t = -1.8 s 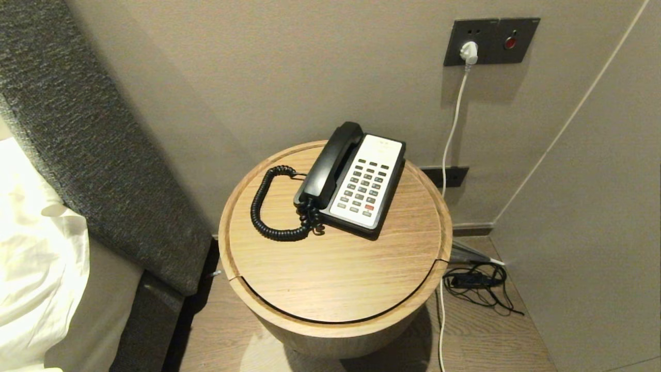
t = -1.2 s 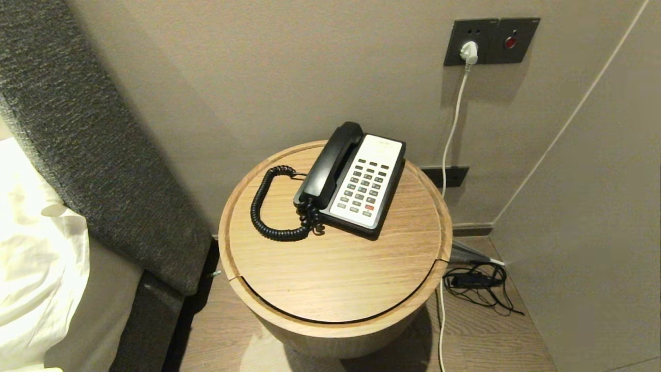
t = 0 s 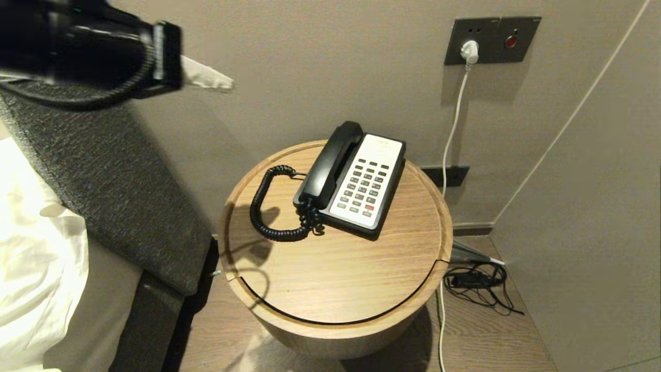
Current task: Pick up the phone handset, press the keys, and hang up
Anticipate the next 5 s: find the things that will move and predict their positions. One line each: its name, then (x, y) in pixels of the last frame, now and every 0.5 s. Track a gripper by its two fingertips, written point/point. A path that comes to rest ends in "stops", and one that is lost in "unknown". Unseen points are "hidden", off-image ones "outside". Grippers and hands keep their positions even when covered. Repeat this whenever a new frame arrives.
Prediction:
black phone handset: (328, 165) (328, 165) (328, 165) (328, 165) (328, 165) (328, 165) (327, 165) (323, 158) (313, 135) (289, 109) (259, 89)
robot's left gripper: (226, 76)/(228, 76) (303, 123)/(316, 124) (298, 138)/(336, 147) (302, 144)/(347, 158) (301, 149)/(349, 164) (300, 142)/(349, 156) (312, 146)/(338, 154) (315, 144)/(334, 150) (307, 124)/(327, 129) (281, 96)/(304, 101) (248, 75)/(272, 77)

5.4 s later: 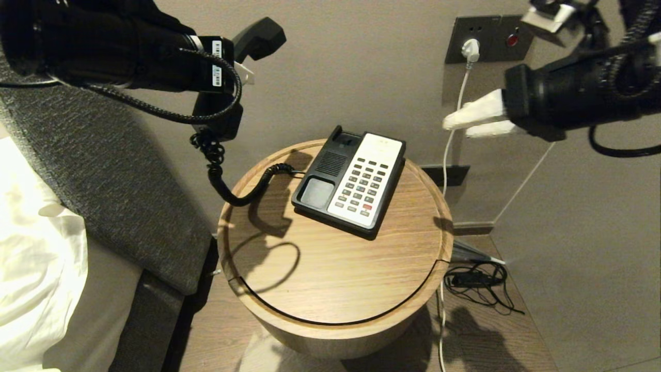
black phone handset: (236, 76) (226, 75) (216, 74) (212, 74) (210, 74) (208, 75) (203, 73) (198, 76) (197, 76) (199, 79) (201, 83)
robot's left gripper: (221, 66)/(246, 68) (203, 64)/(229, 65) (201, 65)/(226, 66) (197, 64)/(222, 65) (196, 65)/(221, 66) (196, 67)/(221, 68) (191, 65)/(216, 65) (185, 69)/(211, 69) (184, 68)/(209, 68) (185, 70)/(210, 70) (186, 75)/(211, 75)
robot's right gripper: (442, 122)/(465, 129) (359, 161)/(397, 166) (340, 167)/(384, 171) (329, 169)/(377, 172) (326, 172)/(373, 175) (326, 173)/(373, 176) (333, 156)/(383, 161) (332, 176)/(383, 178) (335, 178)/(372, 179) (352, 187)/(353, 187) (356, 203)/(357, 203)

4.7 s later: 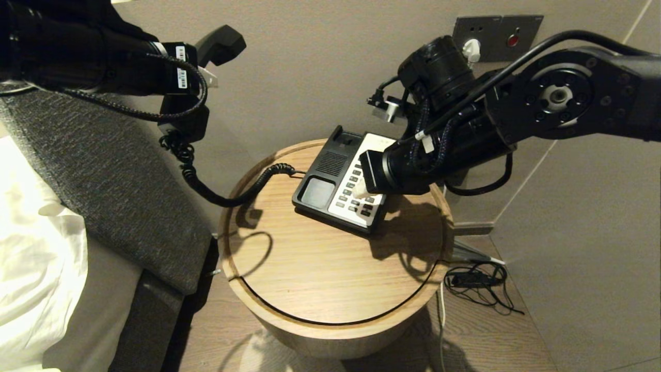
robot's right gripper: (351, 193)/(352, 193) (359, 206)/(360, 206) (358, 209)/(360, 209) (357, 210)/(358, 210) (357, 211)/(358, 211) (357, 211)/(358, 211) (362, 200)/(364, 200) (360, 204)/(361, 204) stops

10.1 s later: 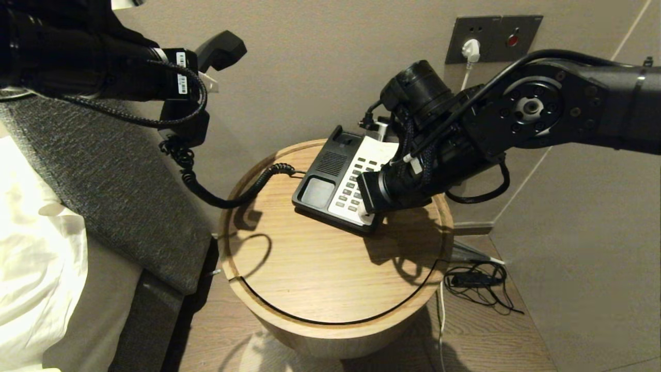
black phone handset: (199, 87) (201, 92) (200, 90) (206, 95) (259, 122) (292, 145) (316, 150) (327, 161) stops
robot's left gripper: (186, 77)/(210, 77) (187, 83)/(212, 84) (185, 80)/(210, 80) (192, 84)/(217, 85) (251, 107)/(274, 110) (285, 132)/(306, 138) (306, 135)/(327, 141) (316, 143)/(337, 149) (317, 146)/(337, 152) stops
robot's right gripper: (361, 209)/(362, 209) (362, 210)/(363, 210) (361, 195)/(362, 195) (400, 169)/(401, 169) (539, 110)/(541, 111) outside outside outside outside outside outside

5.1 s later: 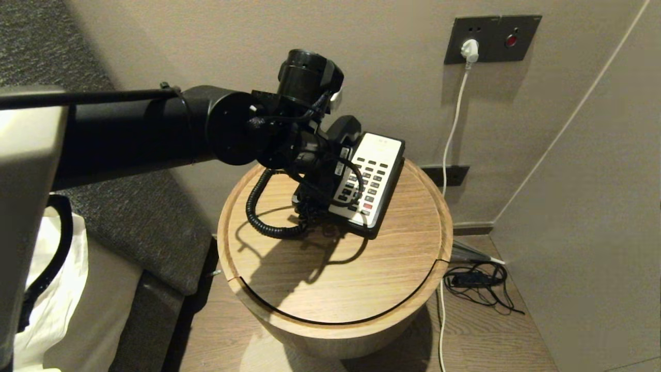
robot's left gripper: (318, 149)/(338, 155) (324, 154)/(344, 160) (314, 156)/(334, 163) (314, 155)/(333, 163) (317, 156)/(336, 163) (310, 150)/(346, 163) (298, 135)/(347, 150) (291, 108)/(297, 109) (218, 64)/(220, 64) (141, 35)/(144, 35) (125, 35)/(128, 35)
robot's right gripper: outside outside outside outside outside outside outside outside (492, 141)/(494, 142) (381, 181)/(383, 181) (376, 208)/(377, 208)

